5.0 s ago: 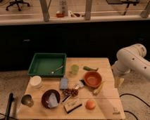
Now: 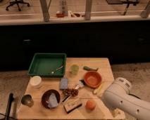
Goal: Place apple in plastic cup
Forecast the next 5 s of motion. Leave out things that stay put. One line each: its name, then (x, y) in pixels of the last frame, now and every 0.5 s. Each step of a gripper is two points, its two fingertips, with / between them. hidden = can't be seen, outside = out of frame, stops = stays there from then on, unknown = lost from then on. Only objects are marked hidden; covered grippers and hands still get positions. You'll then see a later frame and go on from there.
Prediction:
robot's right gripper: (115, 115)/(100, 98) (113, 116)/(98, 99) (111, 117)/(96, 100) (109, 117)/(94, 101) (108, 116)/(92, 101) (107, 115)/(91, 101) (106, 115)/(89, 101) (105, 114)/(89, 101) (105, 113)/(88, 101) (105, 113)/(88, 102) (102, 112)/(86, 101)

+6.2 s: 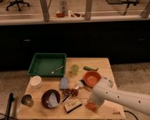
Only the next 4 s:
red apple: (92, 106) (91, 102) (91, 98) (91, 95) (91, 91) (90, 88) (90, 84) (90, 81) (90, 79)
robot's right gripper: (98, 109)/(89, 103) (95, 105)/(94, 104) (96, 102)/(95, 102) (97, 100)/(96, 99) (96, 95)/(95, 94) (95, 91)/(94, 90) (92, 85)/(91, 85) (90, 82)/(89, 82) (89, 78)/(88, 77)

